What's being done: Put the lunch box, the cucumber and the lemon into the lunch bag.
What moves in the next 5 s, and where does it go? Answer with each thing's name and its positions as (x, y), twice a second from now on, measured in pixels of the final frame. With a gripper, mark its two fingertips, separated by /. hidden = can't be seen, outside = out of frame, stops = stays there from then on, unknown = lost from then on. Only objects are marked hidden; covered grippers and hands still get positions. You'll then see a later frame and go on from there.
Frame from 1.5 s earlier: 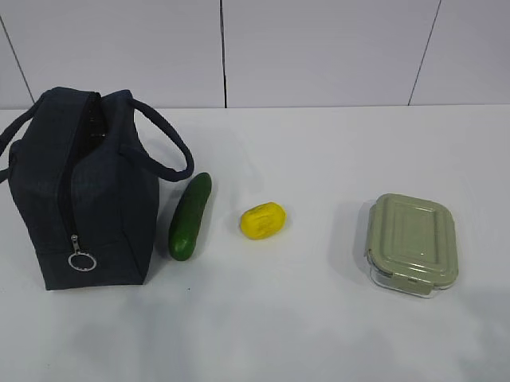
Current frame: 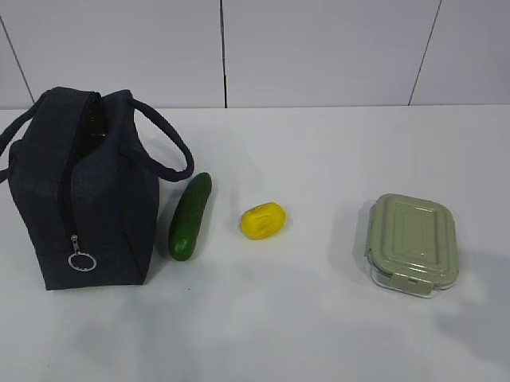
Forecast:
robot's right gripper: outside outside outside (456, 243)/(492, 254) (461, 193)/(482, 214) (476, 196)/(493, 217) (475, 212)/(493, 233) (473, 203)/(501, 230) (459, 224)/(484, 252) (448, 221)/(471, 251) (441, 220)/(461, 247)

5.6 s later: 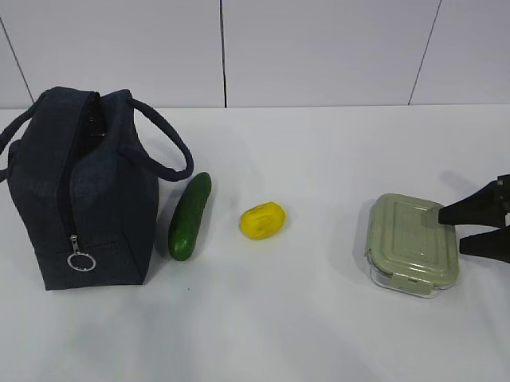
robot's right gripper: (437, 220)/(456, 245) (437, 222)/(456, 245) (433, 227)/(451, 249) (428, 225)/(443, 247) (424, 231)/(438, 254) (421, 229)/(433, 252) (421, 227)/(433, 249) (422, 232)/(434, 253) (426, 225)/(440, 246) (418, 235)/(432, 256) (413, 234)/(426, 255)

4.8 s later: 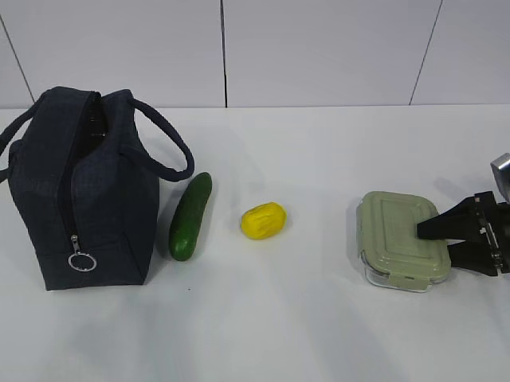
green-lidded lunch box: (403, 241) (403, 241) (401, 241) (400, 242) (400, 243) (400, 243) (402, 242) (403, 239) (408, 222) (407, 196) (368, 178)
robot's right gripper: (416, 236)/(430, 257) (412, 236)/(425, 254) (413, 238)/(424, 254) (414, 238)/(424, 253) (414, 238)/(423, 253) (414, 238)/(423, 253) (416, 238)/(425, 252) (417, 238)/(427, 252) (420, 223)/(431, 238) (422, 190)/(433, 206) (381, 166)/(391, 184)

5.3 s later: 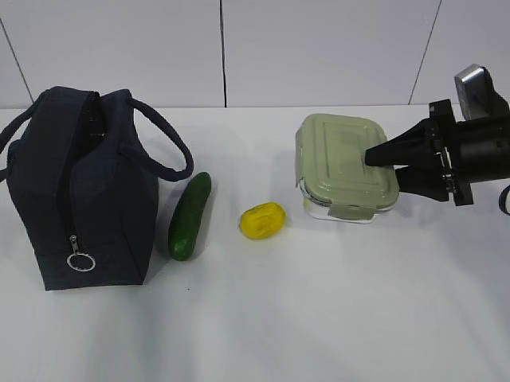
navy lunch bag: (88, 189) (88, 189) (88, 189) (88, 189) (104, 184) (129, 177) (125, 169) (117, 160) (127, 156) (134, 159) (130, 160)
green-lidded lunch box: (347, 168) (346, 114) (318, 67) (295, 32) (253, 30) (200, 46) (196, 86) (198, 117) (181, 130) (151, 145) (134, 154)
robot's left gripper: outside outside outside/(5, 130) (22, 144)/(46, 137) (75, 125)/(76, 125) (102, 120)/(103, 120) (114, 112)/(115, 112) (124, 101)/(125, 100) (141, 90)/(141, 89) (149, 99)/(149, 99) (148, 97)/(148, 96)
robot's right gripper: (361, 163)/(371, 181) (360, 111)/(370, 132) (332, 62)/(341, 86) (316, 5)/(325, 33) (274, 8)/(285, 38) (217, 25)/(231, 55) (204, 84)/(219, 109) (216, 122)/(232, 141) (182, 115)/(199, 133) (157, 147)/(176, 163) (138, 150)/(157, 167)

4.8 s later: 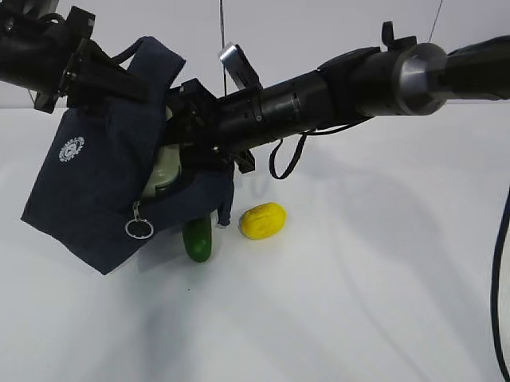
navy lunch bag: (129, 159) (132, 161) (154, 171) (131, 173) (106, 178) (88, 182) stops
green cucumber: (198, 217) (199, 217) (220, 216) (216, 214) (215, 213) (215, 213) (215, 213) (215, 213) (217, 213) (221, 208) (209, 173)
green-lidded lunch box: (137, 150) (133, 160) (159, 177) hidden hidden hidden hidden hidden hidden hidden hidden
robot's left gripper: (149, 98)/(149, 97) (148, 98)/(149, 98) (148, 105)/(148, 104) (110, 110)/(110, 109) (82, 132)/(82, 132) (38, 142)/(38, 142) (37, 143)/(38, 143) (36, 144)/(37, 144) (34, 146)/(35, 146) stops
robot's right gripper: (142, 147)/(161, 164) (134, 144)/(155, 164) (128, 142)/(149, 164) (132, 141)/(151, 163) (170, 144)/(195, 155) (217, 159)/(246, 166) (213, 177)/(247, 183) (198, 186)/(232, 192) (197, 200)/(230, 203) (200, 206)/(232, 208) (202, 211)/(225, 213)

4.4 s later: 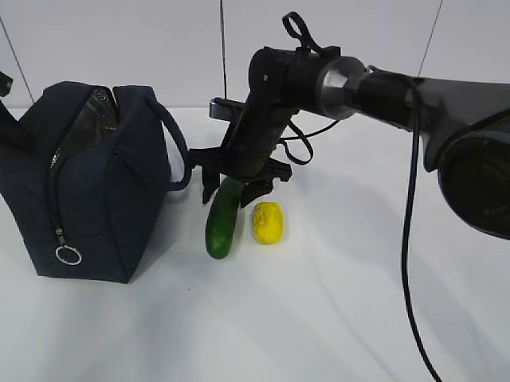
navy lunch bag: (88, 182) (88, 183) (87, 183) (89, 182) (99, 177) (105, 174) (105, 173) (101, 174) (94, 177) (89, 180) (89, 180)
green cucumber: (224, 215) (211, 180) (199, 145) (179, 120) (131, 133) (104, 142) (104, 145) hidden hidden hidden hidden
robot's left gripper: (33, 148)/(33, 148) (33, 148)/(33, 148) (28, 150)/(29, 150) (28, 151)/(28, 151) (50, 130)/(50, 129) (62, 118)/(62, 118) (62, 117)/(63, 117) (57, 123)/(58, 122) (53, 140)/(53, 140) stops
robot's right gripper: (200, 203)/(233, 205) (201, 211)/(227, 213) (189, 203)/(211, 206) (155, 79)/(179, 84) (77, 83)/(102, 100) (81, 130)/(102, 146) (80, 129)/(112, 153) (95, 104)/(124, 124) (88, 82)/(117, 102) (90, 23)/(123, 37) outside

